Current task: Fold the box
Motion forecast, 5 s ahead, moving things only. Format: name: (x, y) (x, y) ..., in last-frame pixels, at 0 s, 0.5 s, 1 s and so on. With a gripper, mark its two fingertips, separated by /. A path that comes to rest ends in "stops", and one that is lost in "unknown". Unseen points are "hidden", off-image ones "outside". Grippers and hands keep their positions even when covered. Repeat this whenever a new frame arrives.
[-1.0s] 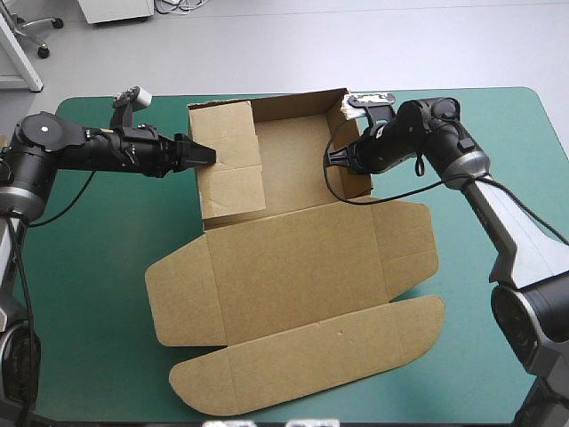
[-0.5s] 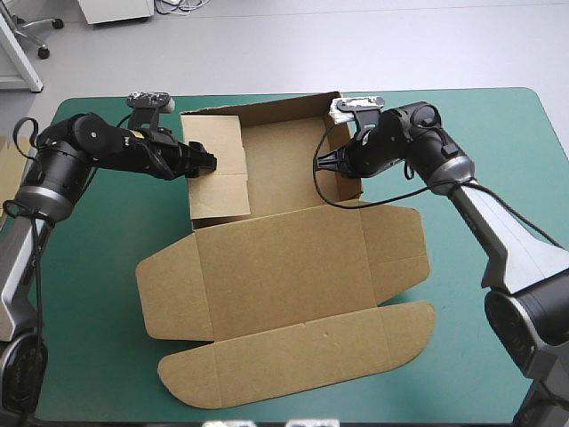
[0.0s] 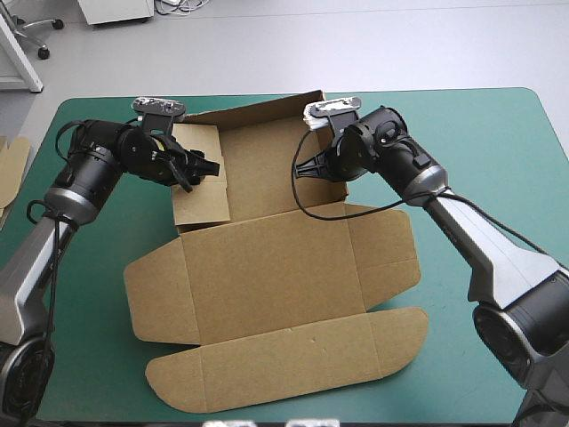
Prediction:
brown cardboard box: (270, 258) (275, 260) (280, 257) (282, 252) (284, 247) (278, 244) (263, 242) (261, 242) (263, 249) (266, 266) (271, 279)
left gripper: (203, 176)/(197, 181) (204, 178)/(199, 183) (210, 177)/(204, 182) (206, 172)/(199, 176) (201, 167)/(192, 170) (194, 163)/(185, 165) (186, 159)/(176, 161) (185, 158)/(176, 160) (190, 164)/(180, 165) (196, 175)/(186, 176) (203, 184)/(193, 185)
right gripper: (325, 174)/(335, 175) (328, 176)/(338, 177) (332, 173)/(342, 174) (335, 168)/(345, 169) (338, 164)/(348, 164) (339, 165)/(349, 165) (336, 172)/(345, 173) (335, 174)/(344, 174) (333, 180)/(343, 180) (332, 192)/(342, 193) (335, 203)/(345, 204)

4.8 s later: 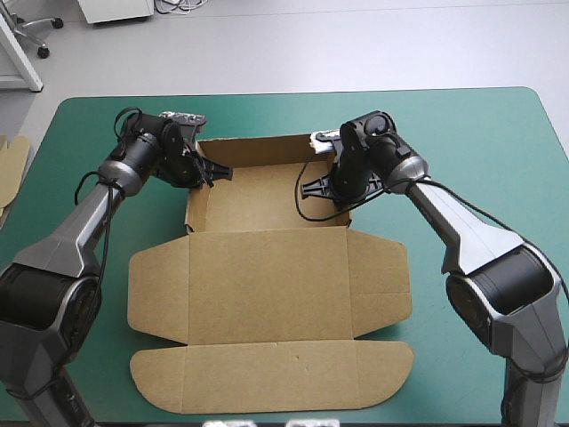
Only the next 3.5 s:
brown cardboard box: (270, 278) (273, 281) (274, 281) (272, 277) (270, 274) (270, 269) (270, 264) (269, 260)
left gripper: (202, 183)/(192, 184) (205, 186)/(195, 187) (210, 186)/(197, 187) (217, 183)/(194, 182) (224, 180)/(192, 177) (221, 170)/(190, 168) (218, 160)/(189, 158) (216, 153)/(188, 151)
right gripper: (334, 202)/(344, 203) (335, 205)/(345, 205) (333, 205)/(347, 204) (326, 200)/(348, 198) (319, 195)/(350, 192) (318, 185)/(350, 181) (317, 175)/(349, 171) (317, 168)/(349, 164)

